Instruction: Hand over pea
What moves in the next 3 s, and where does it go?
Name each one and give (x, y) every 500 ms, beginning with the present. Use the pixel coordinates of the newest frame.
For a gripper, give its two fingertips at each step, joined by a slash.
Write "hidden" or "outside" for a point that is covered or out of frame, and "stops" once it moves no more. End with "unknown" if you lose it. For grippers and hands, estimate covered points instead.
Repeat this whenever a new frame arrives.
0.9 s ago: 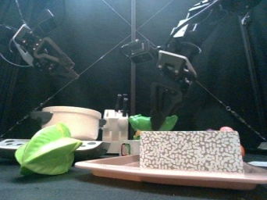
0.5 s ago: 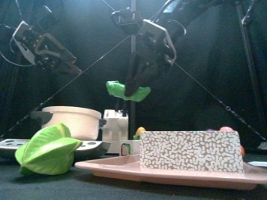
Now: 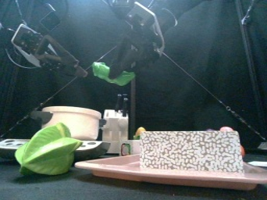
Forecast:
green pea pod: (113, 75) (108, 75) (109, 76) (110, 78) (110, 80) (110, 83) (109, 84)
left gripper: (79, 63)/(86, 75) (88, 64)/(87, 73) (98, 69)/(91, 79) (102, 70)/(93, 79) (105, 70)/(96, 78) stops
right gripper: (112, 78)/(117, 76) (106, 78)/(113, 75) (106, 79)/(113, 76) (107, 81)/(114, 78) (107, 83)/(118, 80) (107, 84)/(124, 85) (106, 83)/(124, 87)

